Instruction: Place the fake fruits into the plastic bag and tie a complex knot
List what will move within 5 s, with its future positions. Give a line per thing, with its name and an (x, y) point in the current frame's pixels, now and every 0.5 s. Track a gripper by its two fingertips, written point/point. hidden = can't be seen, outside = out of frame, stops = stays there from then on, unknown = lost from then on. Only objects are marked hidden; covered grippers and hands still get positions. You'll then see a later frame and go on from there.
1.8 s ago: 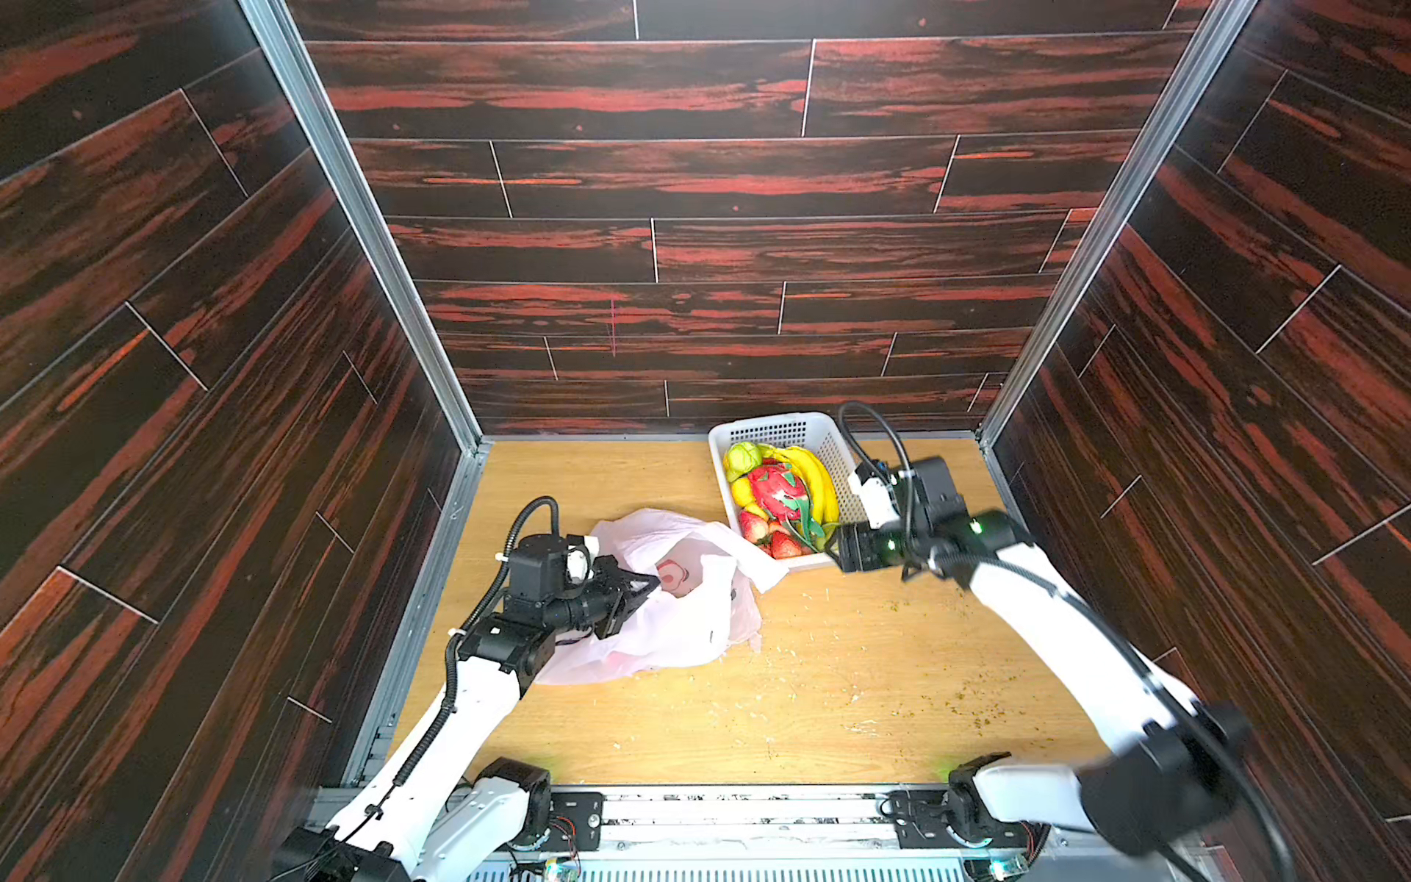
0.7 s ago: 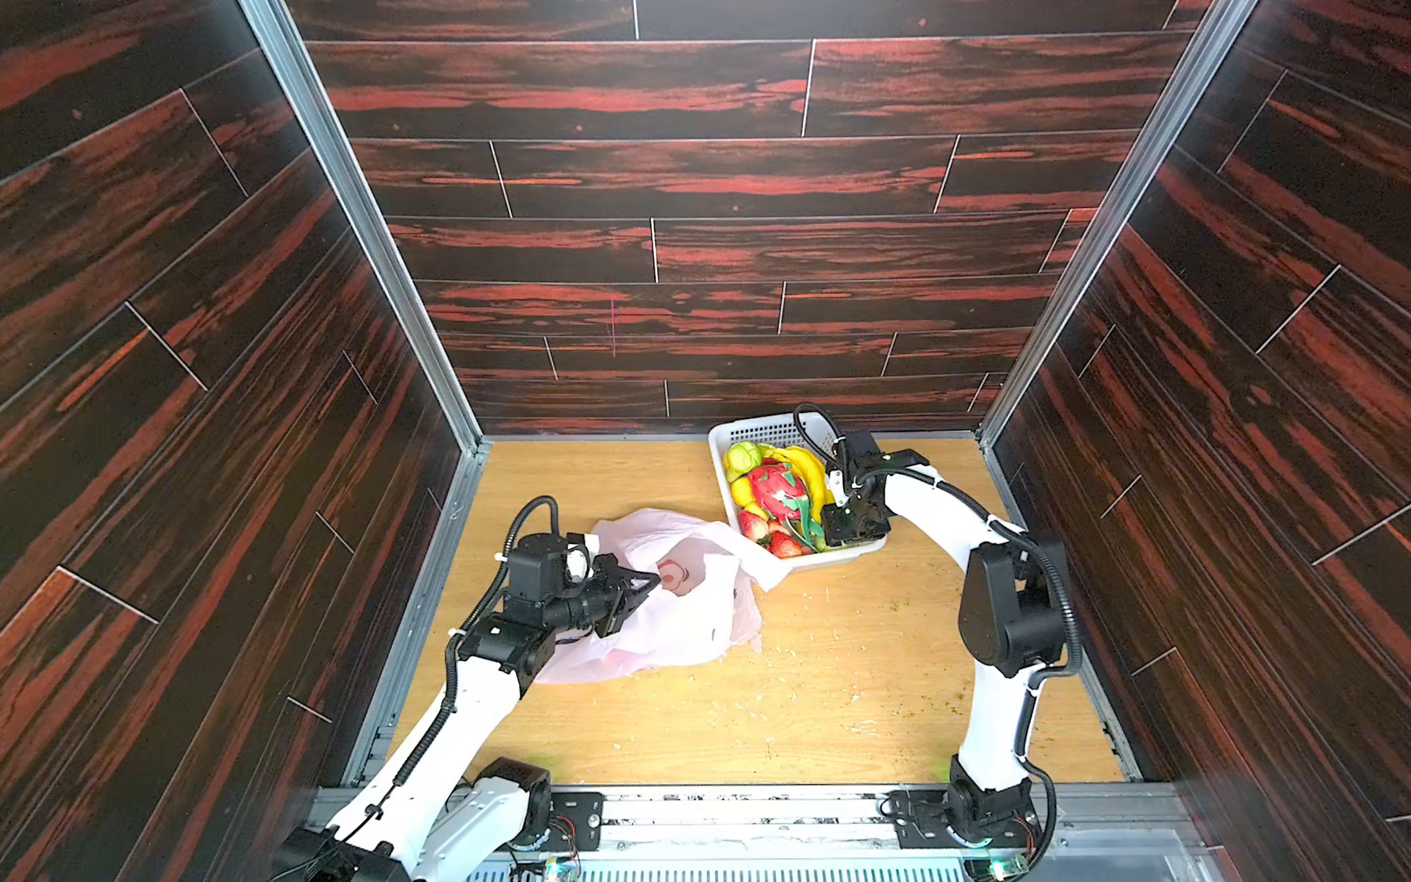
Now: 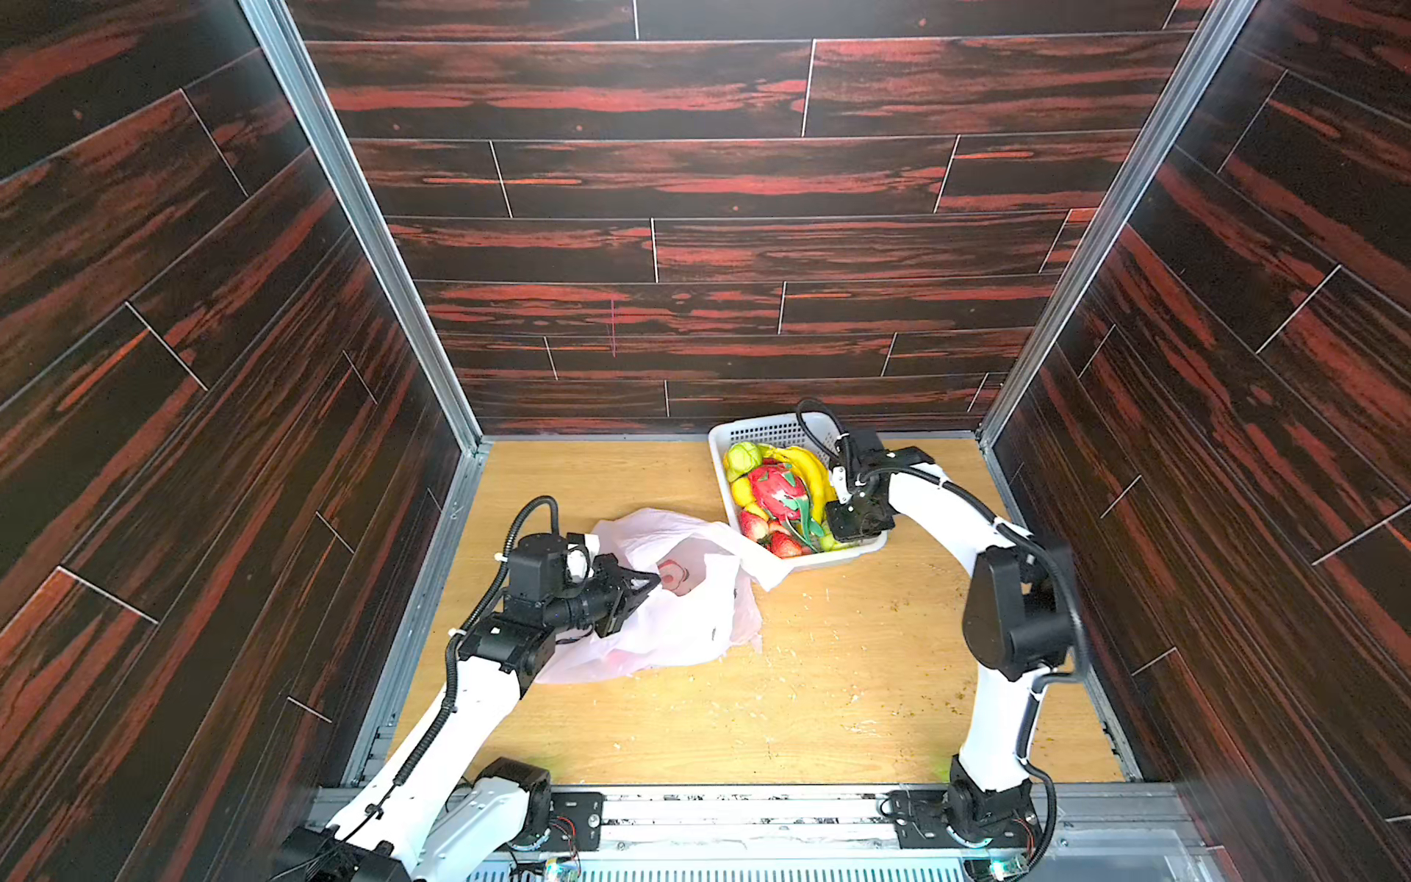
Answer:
yellow-green fake fruit: (833, 538) (840, 505) (844, 501) (835, 549) (794, 606) (761, 602) (694, 580) (677, 580) (668, 571) hidden hidden
robot's right gripper: (841, 536)/(852, 534) (854, 508)/(866, 506) (853, 508)/(863, 506) (850, 563)/(858, 561) (807, 619)/(813, 618) (758, 610)/(764, 608) (715, 593)/(721, 589) (693, 593)/(698, 588) (670, 583)/(678, 576) (671, 584)/(688, 570) (713, 597)/(732, 580)

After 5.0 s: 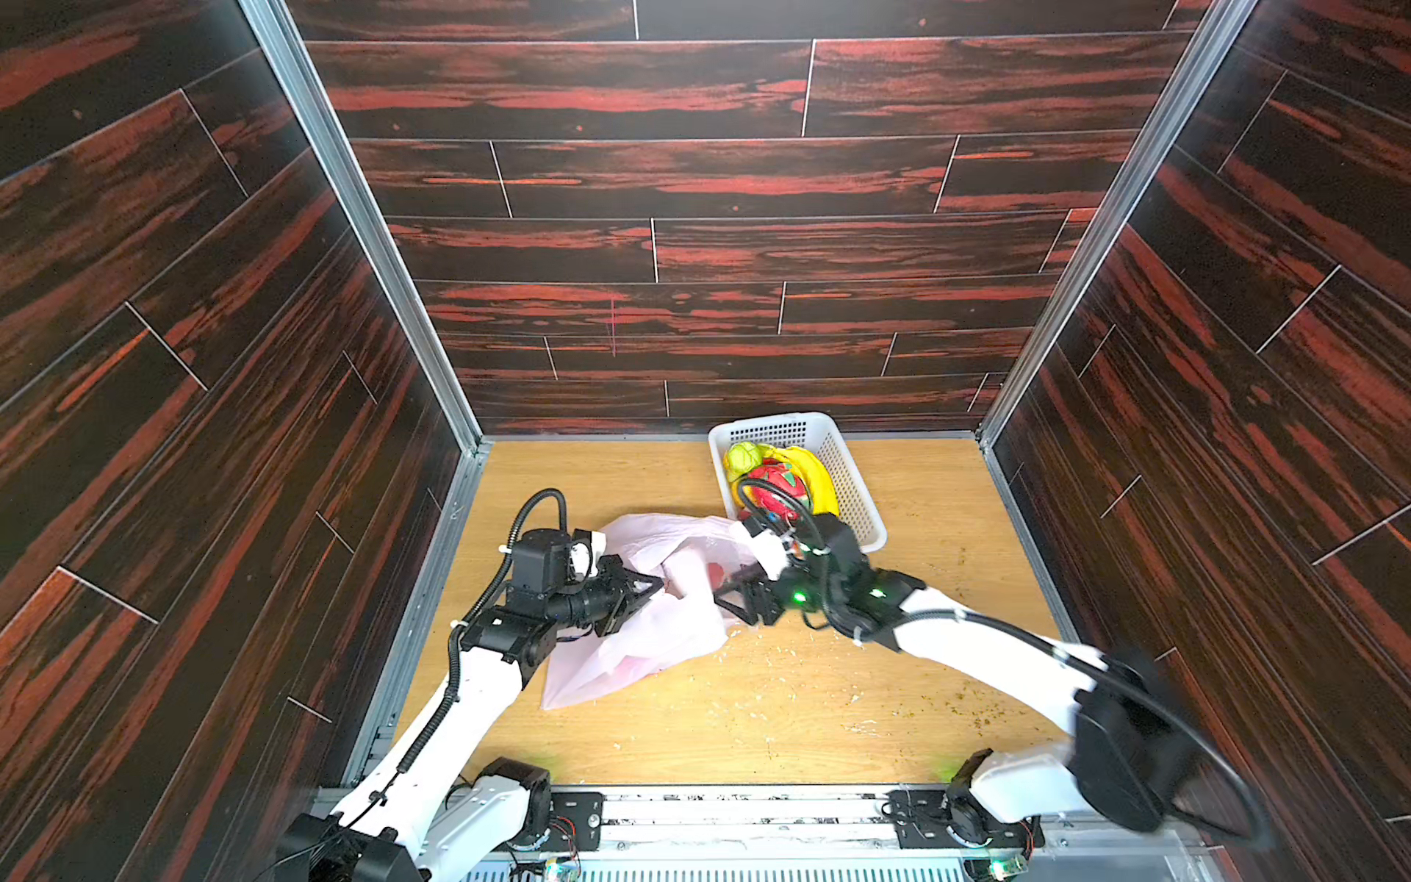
robot's right gripper: (713, 597)/(732, 580) (736, 605)/(761, 576) (723, 548)/(741, 522) (704, 574)/(716, 549) (723, 658)/(727, 623) (723, 710)/(736, 673) (734, 671)/(765, 634) (798, 565)/(841, 551) (795, 511)/(843, 500) (773, 487)/(817, 473) (760, 495)/(801, 477)

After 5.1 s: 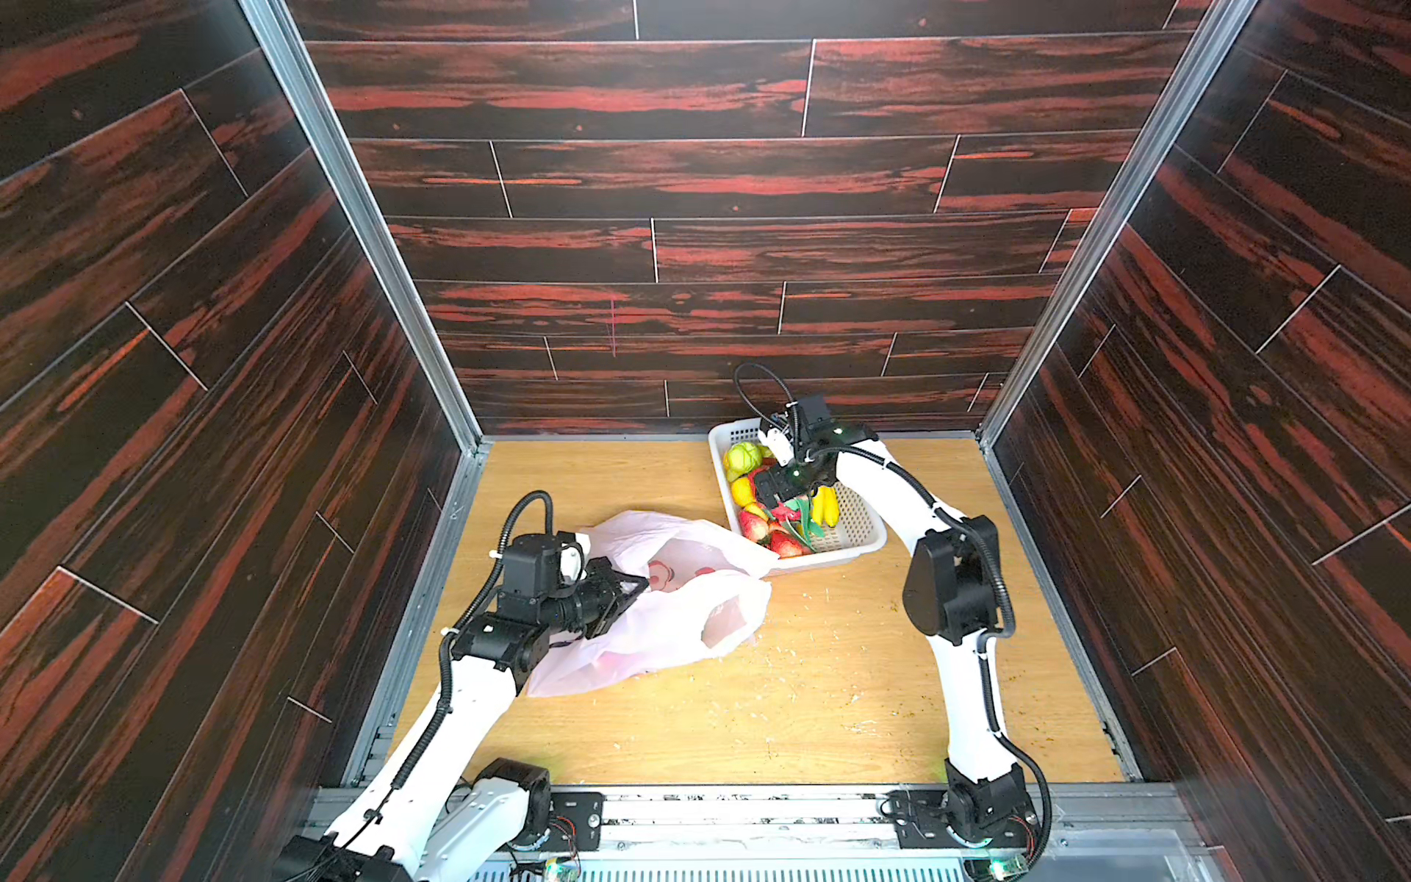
red dragon fruit with green leaves: (780, 496) (780, 492) (780, 492) (805, 481) (836, 512) (838, 610) (798, 635) (747, 602) (738, 605) (737, 615) (737, 624)
robot's right gripper: (759, 497)/(800, 478) (756, 494)/(795, 475) (758, 493)/(797, 477) (783, 475)/(826, 464) (815, 502)/(859, 487) (824, 609)/(860, 592) (781, 634)/(808, 612) (728, 607)/(747, 574) (742, 580)/(764, 548) (726, 585)/(741, 549) (718, 656)/(729, 613)

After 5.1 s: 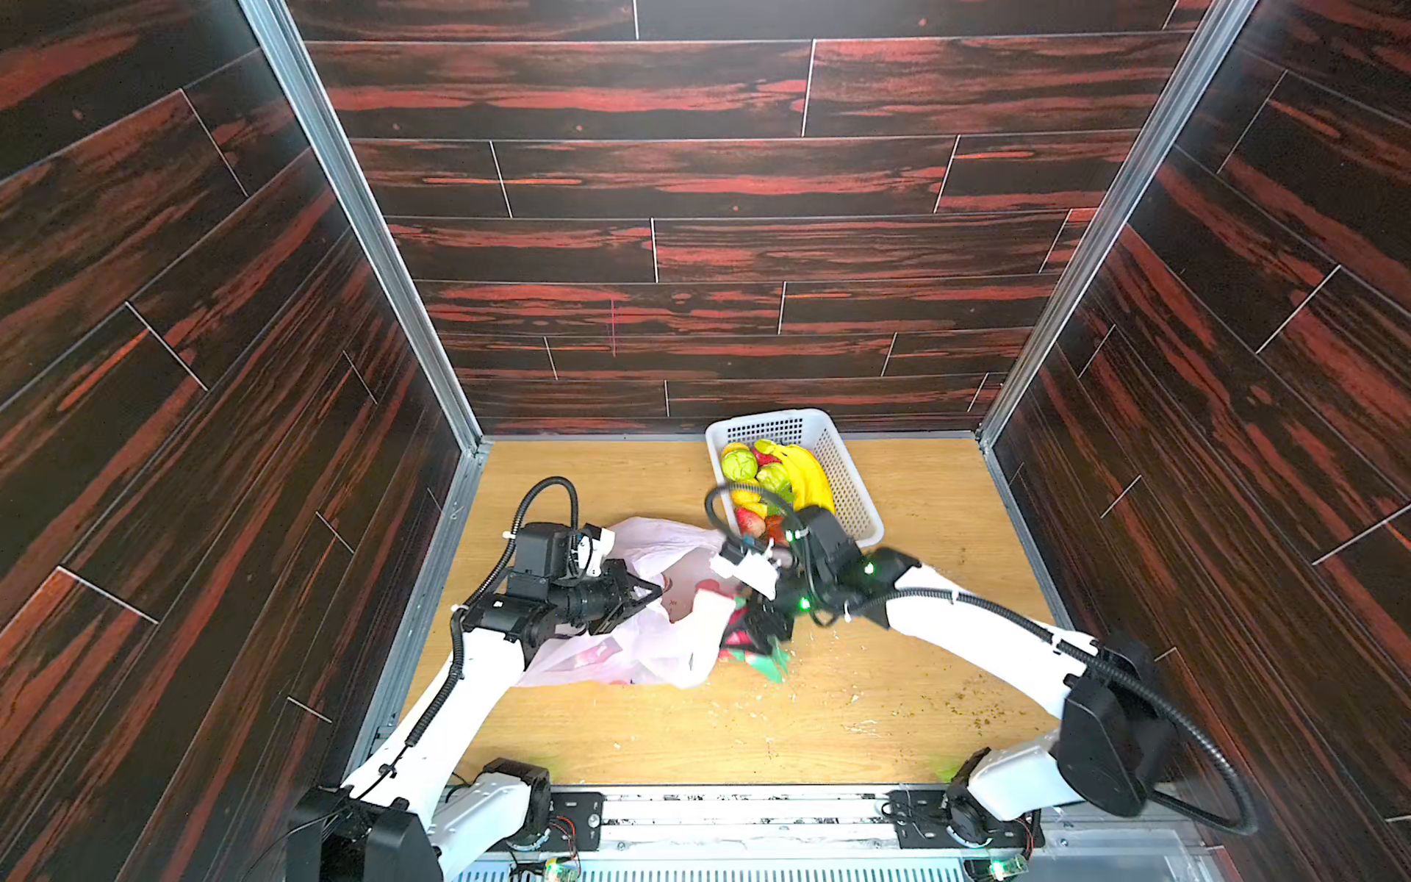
pink plastic bag: (637, 609) (638, 613) (639, 616) (639, 620) (635, 623) (633, 626) (637, 632) (643, 639) stops
red dragon fruit with green leaves: (736, 626) (732, 627) (727, 628) (720, 625) (706, 609) (698, 602) (703, 613) (711, 627) (712, 625) (708, 612) (698, 604)
robot's left gripper: (660, 593)/(661, 592) (660, 598)/(661, 597) (662, 600)/(663, 600) (663, 596)/(664, 595) (661, 601)/(662, 600) (662, 603)/(663, 602) (664, 602)/(664, 601) (670, 601)/(671, 601) (687, 606)/(688, 606) (687, 606)/(688, 605) (679, 592)/(680, 592)
robot's right gripper: (717, 641)/(731, 600) (738, 595)/(760, 564) (731, 578)/(750, 546) (708, 656)/(722, 618) (685, 614)/(707, 582) (679, 604)/(706, 578) (683, 605)/(711, 580) (683, 640)/(709, 613) (692, 616)/(723, 597) (680, 589)/(713, 579) (654, 590)/(686, 581)

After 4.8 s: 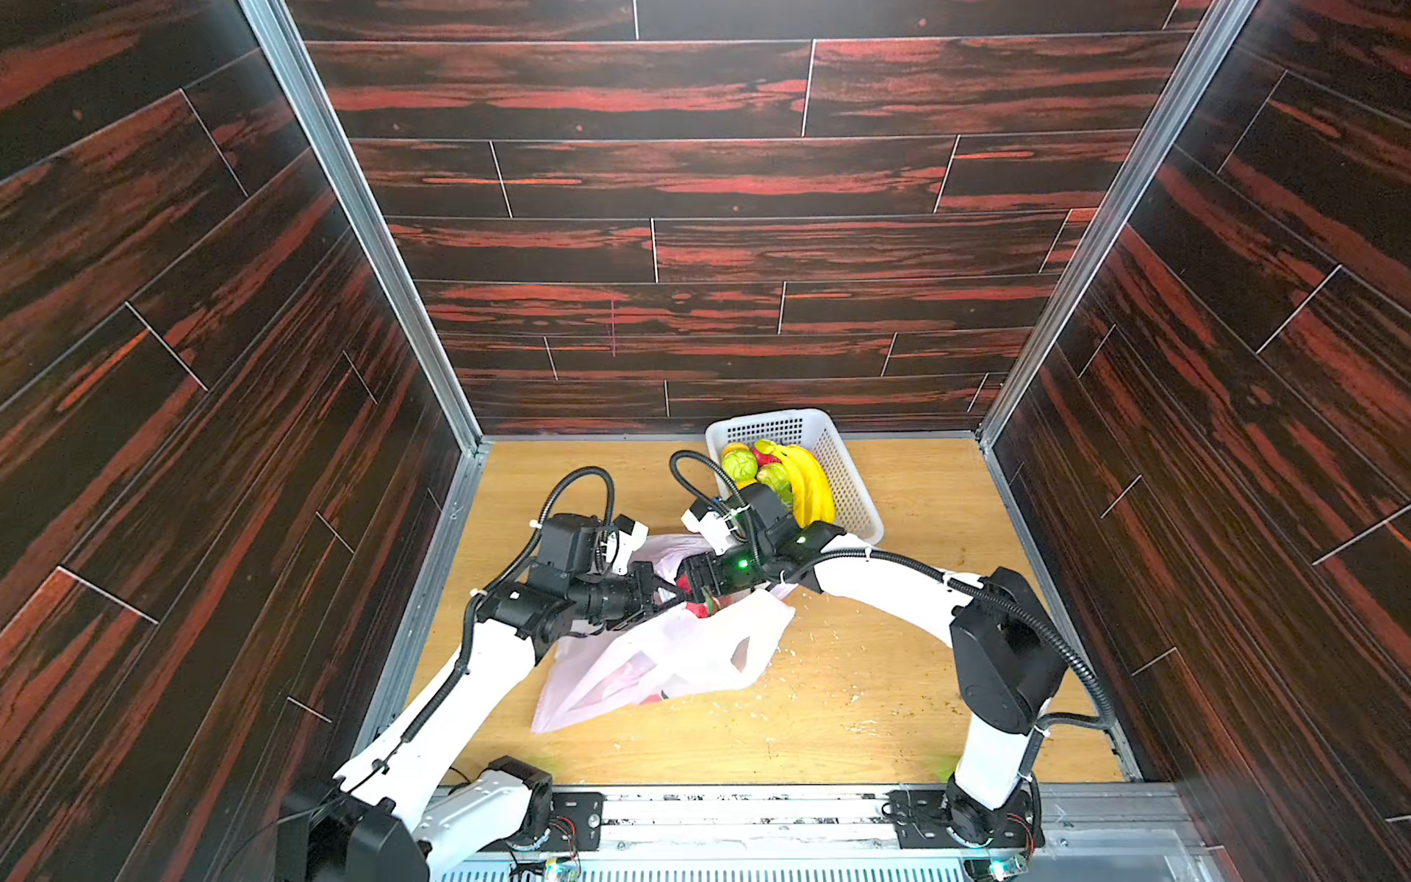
red dragon fruit with green leaves: (705, 604) (688, 604) (683, 604) (681, 605) (678, 606) stops
robot's left gripper: (684, 597)/(685, 597) (665, 592)/(666, 591) (658, 593)/(659, 592) (659, 592)/(660, 591) (659, 592)/(660, 591) (646, 597)/(646, 596) (647, 598)/(647, 597) (648, 602)/(648, 601) (644, 605)/(644, 604) (631, 601)/(632, 600) (631, 601)/(632, 600)
robot's right gripper: (664, 591)/(697, 583) (644, 598)/(674, 585) (648, 620)/(671, 589) (647, 633)/(662, 590) (642, 626)/(657, 579) (657, 625)/(672, 576) (646, 604)/(660, 555) (691, 593)/(707, 562) (724, 589)/(735, 573) (786, 531)/(815, 524) (775, 543)/(806, 536)

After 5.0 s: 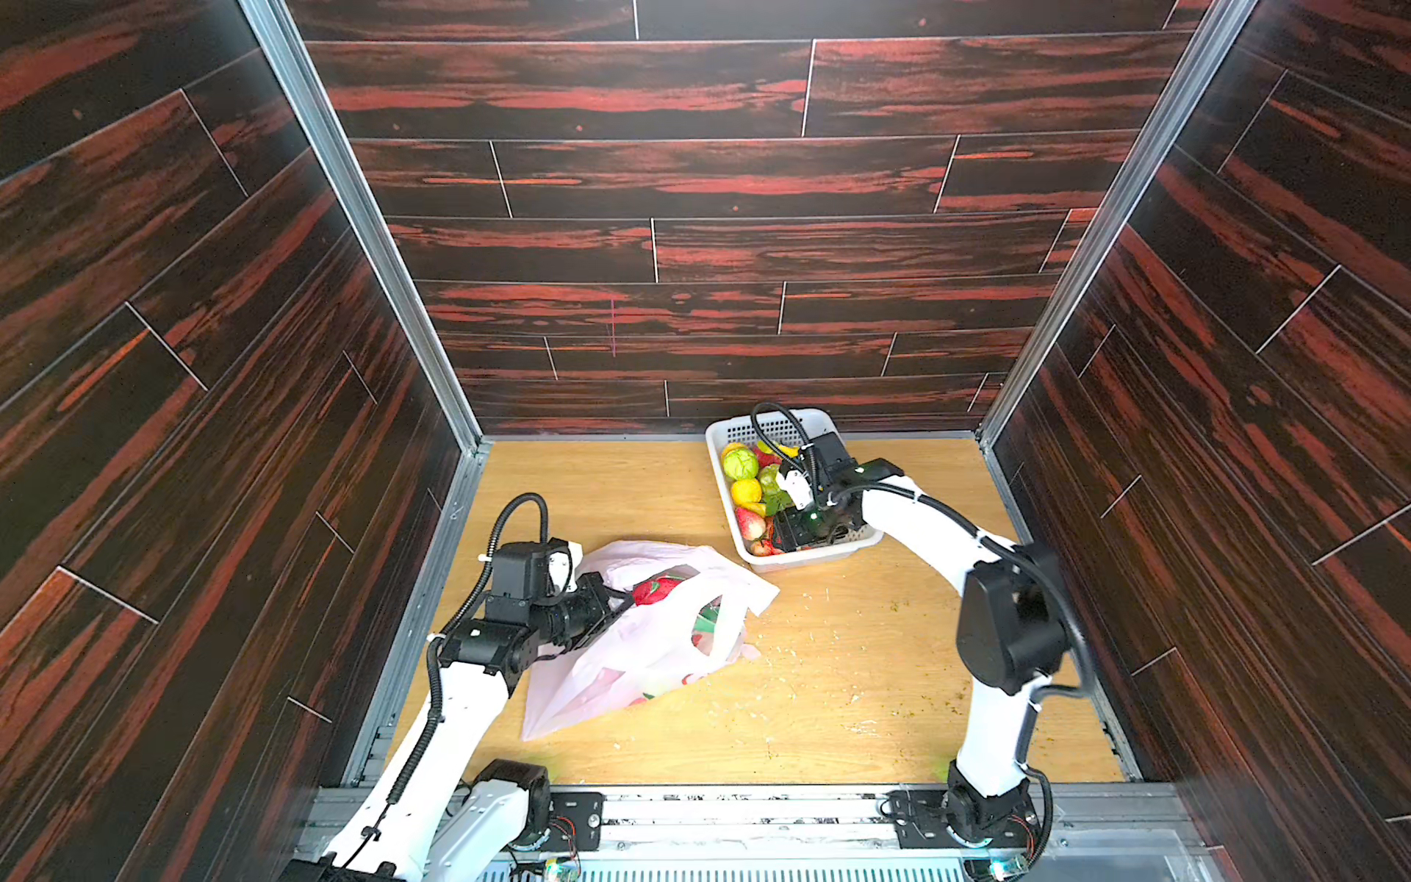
small red fake fruit: (780, 536) (782, 537) (788, 539) (813, 544) (792, 622) (757, 626) (705, 613) hidden hidden hidden hidden
robot's right gripper: (775, 543)/(806, 536) (771, 552)/(799, 546) (781, 551)/(802, 545) (801, 542)/(823, 535) (780, 648)/(797, 636) (734, 631)/(748, 615) (675, 615)/(685, 596) (641, 627)/(649, 608) (621, 630)/(630, 606) (633, 637)/(648, 606) (675, 639)/(693, 605)

